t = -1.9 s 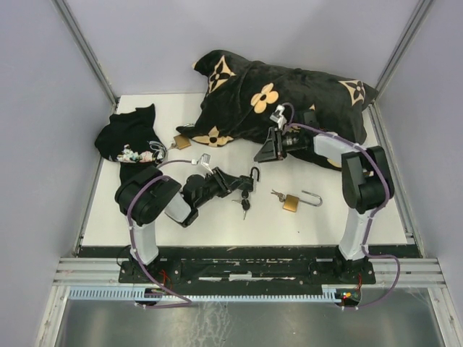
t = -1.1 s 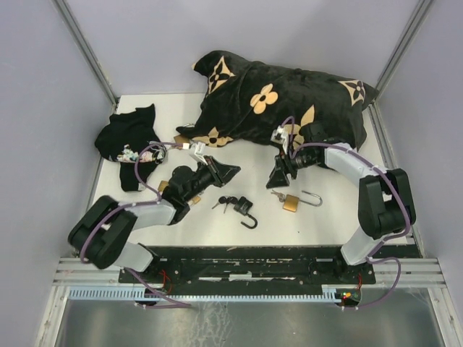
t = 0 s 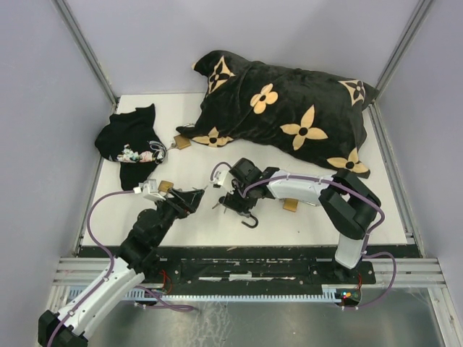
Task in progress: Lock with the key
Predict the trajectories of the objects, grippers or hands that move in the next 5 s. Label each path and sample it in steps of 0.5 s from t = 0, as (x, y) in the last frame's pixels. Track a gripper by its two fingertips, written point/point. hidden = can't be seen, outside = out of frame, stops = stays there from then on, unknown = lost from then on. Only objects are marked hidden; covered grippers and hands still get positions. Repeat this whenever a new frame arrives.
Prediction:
black padlock: (246, 210) (247, 208) (254, 201) (257, 197) (256, 197) (254, 197) (252, 198) (251, 198) (249, 198) stops
bunch of black-headed keys: (226, 202) (226, 202) (235, 192) hidden hidden hidden hidden hidden hidden hidden hidden
robot's left gripper: (190, 195)/(202, 190) (191, 197)/(202, 192) (195, 196)/(206, 193) (218, 186)/(229, 197) (246, 186)/(250, 212) (261, 197)/(260, 219) (264, 204)/(263, 214) (265, 205)/(264, 216) (260, 205)/(260, 215) (252, 208)/(252, 218) (242, 202)/(245, 210)
robot's right gripper: (241, 212)/(248, 194) (242, 210)/(248, 195) (248, 207)/(253, 196) (253, 199)/(256, 190) (262, 208)/(260, 199) (264, 212)/(260, 205) (264, 217)/(260, 209) (265, 217)/(260, 210) (263, 217)/(257, 208) (264, 212)/(258, 202) (271, 202)/(265, 186)

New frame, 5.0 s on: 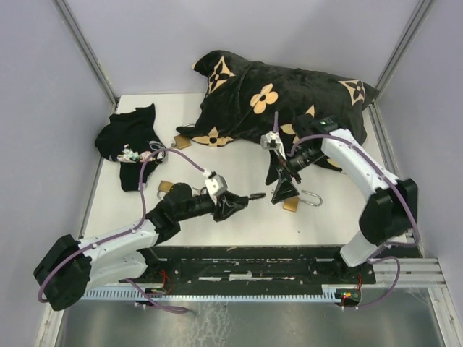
black padlock: (246, 199) (245, 195) (244, 190) (243, 186) (242, 182) (241, 177) (240, 173) (239, 169) (238, 165) (238, 162) (241, 161)
robot's left gripper: (241, 199)/(244, 206) (248, 187)/(249, 189) (246, 185)/(247, 189) (244, 185)/(246, 190) (240, 172)/(242, 174) (238, 161)/(239, 162) (237, 159)/(237, 160) (235, 157)/(236, 159) (234, 156)/(235, 157) stops
robot's right gripper: (272, 202)/(266, 185) (267, 189)/(265, 165) (258, 178)/(259, 164) (254, 177)/(254, 167) (260, 180)/(263, 168) (260, 167)/(265, 162) (253, 153)/(256, 155) (251, 154)/(252, 155) (251, 152)/(252, 153) (250, 152)/(251, 154) (249, 155)/(251, 155)

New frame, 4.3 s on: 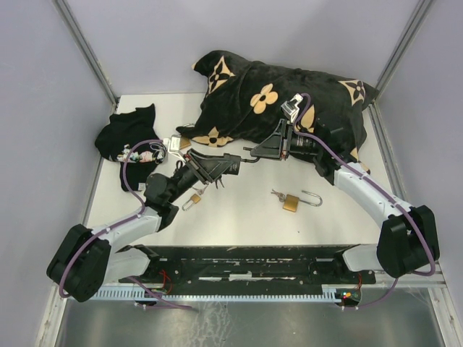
black padlock: (237, 162) (240, 161) (242, 160) (245, 159) (247, 158) (249, 158) (252, 157) (254, 156) (257, 155) (259, 154) (261, 153)
bunch of black-headed keys: (218, 176) (221, 175) (224, 174) (227, 173) (229, 172) (232, 170) (235, 169) (237, 168) (240, 167) (243, 166) (245, 164)
robot's left gripper: (231, 156)/(233, 158) (230, 156)/(232, 157) (229, 153)/(230, 153) (230, 152)/(230, 152) (228, 149)/(228, 149) (229, 149)/(228, 149) (229, 149)/(228, 149) (229, 149)/(228, 149) (229, 149)/(228, 149) (214, 156)/(216, 159) (203, 160)/(214, 175)
robot's right gripper: (251, 151)/(252, 153) (250, 155)/(251, 155) (248, 151)/(249, 150) (244, 150)/(245, 148) (244, 150)/(245, 149) (246, 149)/(246, 147) (245, 147)/(246, 145) (245, 144)/(245, 143) (245, 143)/(245, 143) (251, 141)/(251, 141) (262, 145)/(262, 145)

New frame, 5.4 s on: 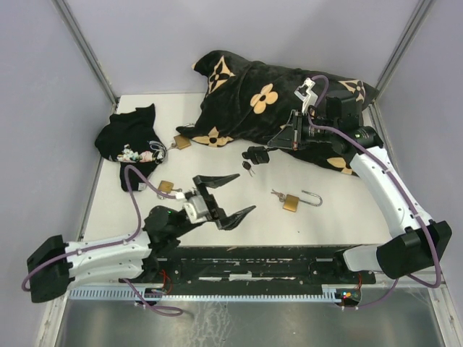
black padlock: (263, 153) (262, 153) (261, 154) (260, 155) (259, 155) (258, 156) (257, 157) (256, 157) stops
bunch of black-headed keys: (247, 163) (246, 164) (245, 164) (243, 165) (242, 166) (241, 166) (239, 167) (238, 167) (237, 168) stops
robot's left gripper: (240, 175)/(255, 203) (252, 174)/(267, 200) (255, 176)/(268, 202) (254, 167)/(267, 187) (251, 149)/(263, 165) (249, 140)/(259, 151) (248, 149)/(257, 162) (249, 157)/(258, 172) (248, 160)/(257, 176) (242, 156)/(249, 168) (241, 155)/(250, 167)
robot's right gripper: (270, 143)/(270, 143) (269, 145)/(269, 145) (268, 144)/(268, 144) (266, 144)/(266, 145) (265, 142)/(265, 142) (265, 143)/(266, 143) (264, 148)/(265, 148) (264, 153)/(264, 153) (263, 156)/(263, 156) (266, 151)/(267, 151) (265, 152)/(265, 152)

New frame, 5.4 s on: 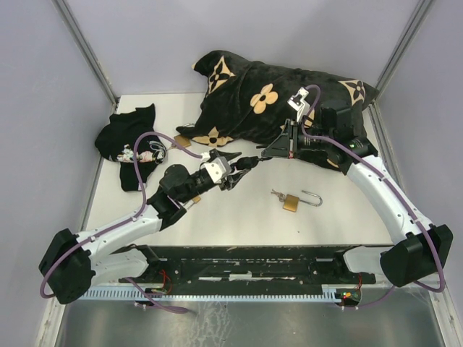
black padlock: (252, 160) (252, 162) (251, 165) (250, 168) (250, 170) (249, 173) (248, 176) (247, 173) (245, 166) stops
bunch of black-headed keys: (233, 169) (232, 172) (230, 175) (229, 178) (228, 181) (227, 184) (226, 187) (224, 185) (222, 179) stops
robot's left gripper: (241, 153)/(250, 167) (245, 160)/(249, 170) (248, 174)/(249, 180) (250, 178)/(250, 183) (247, 179)/(248, 184) (248, 179)/(249, 184) (249, 179)/(249, 182) (248, 161)/(248, 163) (241, 149)/(242, 151) (229, 154)/(230, 153) (223, 165)/(221, 160)
robot's right gripper: (263, 153)/(263, 153) (262, 158)/(262, 158) (262, 172)/(262, 172) (263, 177)/(263, 176) (259, 175)/(259, 175) (259, 176)/(259, 176) (257, 177)/(257, 176) (255, 167)/(255, 167) (254, 160)/(254, 160) (255, 156)/(255, 156) (256, 153)/(256, 153)

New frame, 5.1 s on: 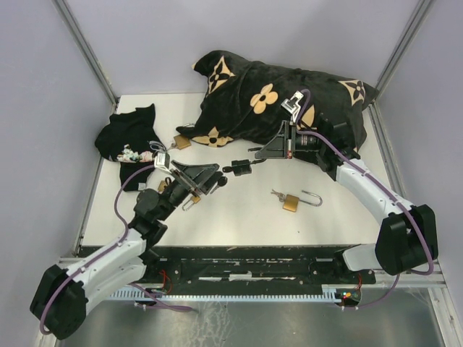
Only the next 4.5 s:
black padlock: (246, 164) (247, 166) (248, 168) (248, 170) (248, 173) (249, 176) (250, 181) (252, 186) stops
robot's left gripper: (221, 171)/(218, 164) (223, 183)/(219, 170) (243, 186)/(239, 169) (243, 178)/(236, 161) (241, 173)/(239, 167) (243, 172)/(242, 168) (242, 175)/(243, 179) (246, 180)/(247, 185) (250, 178)/(249, 183) (252, 182)/(251, 188)
robot's right gripper: (256, 154)/(256, 154) (256, 157)/(256, 157) (256, 158)/(256, 158) (254, 164)/(254, 164) (256, 171)/(256, 171) (259, 172)/(259, 171) (259, 176)/(259, 176) (262, 183)/(262, 182) stops

